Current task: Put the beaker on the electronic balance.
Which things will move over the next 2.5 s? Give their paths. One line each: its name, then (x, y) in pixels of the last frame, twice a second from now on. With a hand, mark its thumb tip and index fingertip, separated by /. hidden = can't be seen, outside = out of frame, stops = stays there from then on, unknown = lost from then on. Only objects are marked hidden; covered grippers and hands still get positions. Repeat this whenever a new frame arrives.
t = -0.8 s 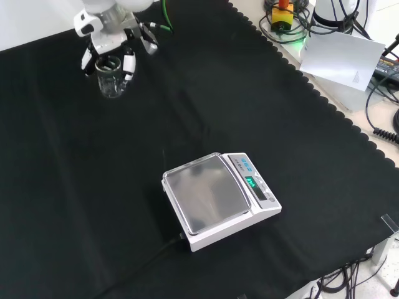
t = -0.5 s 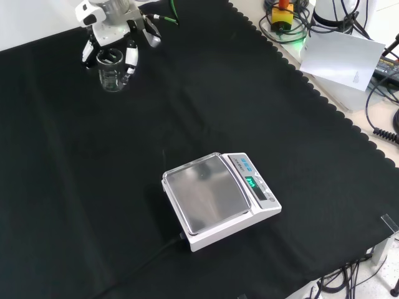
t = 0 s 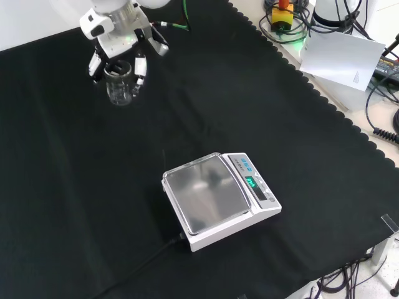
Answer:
clear glass beaker: (119, 83) (145, 115) (198, 156) (212, 171) (210, 173) (208, 174)
white robot hand: (135, 92)/(97, 79) (165, 122)/(125, 118) (218, 156)/(183, 166) (231, 170)/(197, 181) (229, 170)/(192, 186) (228, 169)/(188, 189)

